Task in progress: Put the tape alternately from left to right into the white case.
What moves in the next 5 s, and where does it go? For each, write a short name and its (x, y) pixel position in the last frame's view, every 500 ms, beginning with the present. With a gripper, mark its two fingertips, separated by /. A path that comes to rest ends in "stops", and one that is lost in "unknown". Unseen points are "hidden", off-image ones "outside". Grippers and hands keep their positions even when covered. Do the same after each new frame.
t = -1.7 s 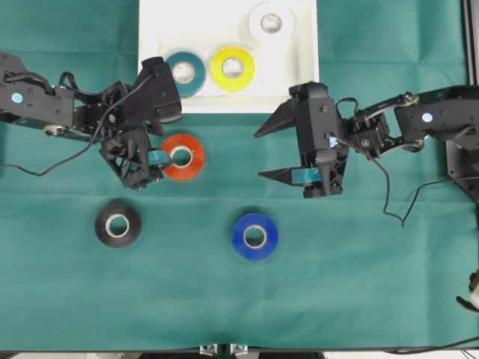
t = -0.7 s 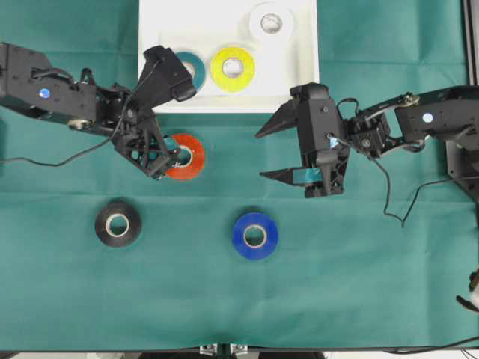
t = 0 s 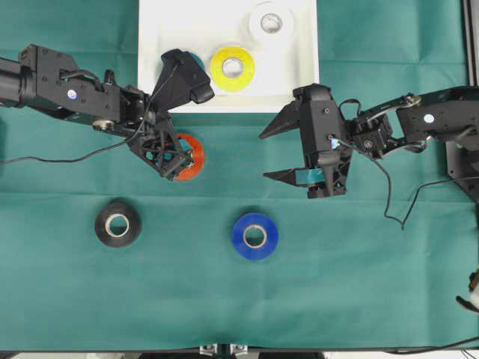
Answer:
red tape roll: (182, 157) (183, 159) (185, 160) (192, 146) (202, 119) (216, 64) (228, 25) (222, 19) (225, 28) stops
robot's left gripper: (168, 127)/(194, 163) (177, 142)/(179, 145) (177, 144)/(179, 146) (185, 143)/(186, 146) (191, 125)/(192, 128) (213, 45)/(215, 48) (225, 7)/(226, 10) (219, 1)/(221, 4) (225, 6)/(227, 12) outside/(234, 33) (212, 6)/(226, 54)

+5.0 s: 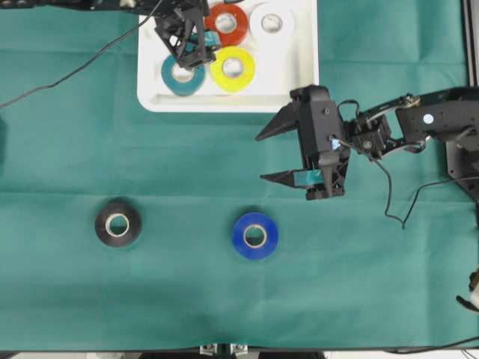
robot's left gripper: (212, 6)/(226, 54) (206, 60)/(210, 113) (201, 115)/(195, 169) (191, 142)/(181, 195) stops
robot's right gripper: (265, 180)/(261, 137) (265, 180)/(261, 137) (265, 181)/(261, 138) (265, 181)/(261, 138) (265, 181)/(261, 139) (268, 202)/(261, 159) (268, 203)/(262, 159) (275, 228)/(272, 184) (268, 236)/(266, 194) (260, 239)/(258, 198) (250, 233)/(250, 194)

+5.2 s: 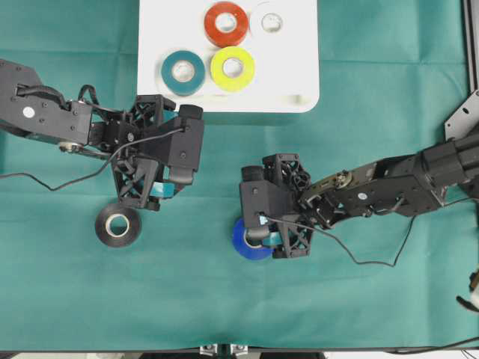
blue tape roll: (255, 236) (252, 230) (249, 233) (256, 231) (260, 208) (269, 154) (277, 92) (285, 62) (282, 64) (279, 67) (277, 68)
robot's right gripper: (250, 233)/(250, 194) (247, 222)/(247, 208) (244, 225)/(244, 209) (254, 222)/(253, 205) (255, 203)/(255, 186) (267, 146)/(269, 129) (277, 77)/(282, 62) (282, 57)/(288, 43) (283, 58)/(289, 45) (280, 70)/(297, 31) (280, 69)/(297, 32)

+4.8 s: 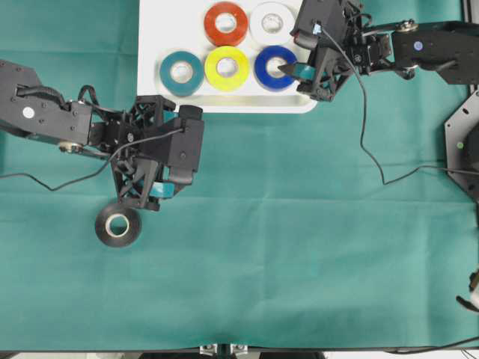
robot's left gripper: (193, 142)/(184, 195) (194, 142)/(184, 195) (194, 142)/(184, 195) (194, 142)/(184, 195) (194, 142)/(184, 195) (192, 144)/(184, 197) (170, 156)/(162, 210) (131, 163)/(130, 216) (113, 167)/(113, 219) (109, 179)/(113, 230) (114, 188)/(120, 238)
robot's right gripper: (281, 69)/(297, 32) (277, 71)/(293, 34) (274, 98)/(282, 57) (274, 163)/(272, 118) (279, 186)/(273, 142) stops

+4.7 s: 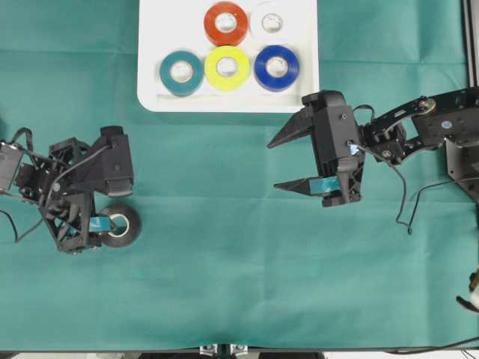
black tape roll: (117, 225) (117, 225) (117, 225) (118, 225) (121, 223) (125, 221) (131, 206) (144, 159) (158, 101) (171, 60) (179, 28)
robot's left gripper: (113, 187)/(118, 237) (115, 189)/(121, 238) (118, 190)/(125, 237) (122, 197)/(126, 231) (127, 213)/(127, 215) (134, 215)/(134, 218) (131, 200)/(131, 203) (146, 148)/(147, 151) (162, 80)/(163, 83) (177, 36)/(178, 39) (181, 8)/(182, 11)

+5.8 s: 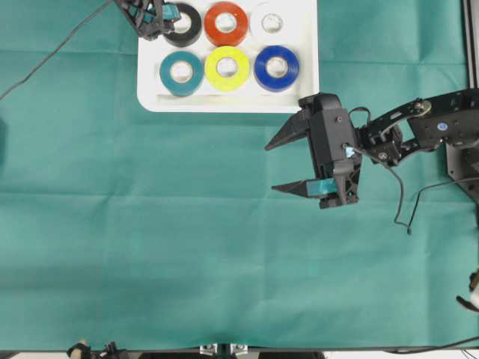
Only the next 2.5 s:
robot's left gripper: outside/(183, 11) outside/(178, 35) (172, 57)/(172, 103) (179, 114)/(174, 161) (177, 129)/(172, 175) (173, 127)/(168, 173)
robot's right gripper: (276, 190)/(270, 146) (277, 189)/(271, 145) (277, 188)/(271, 144) (277, 188)/(271, 144) (277, 188)/(271, 144) (282, 181)/(278, 136)

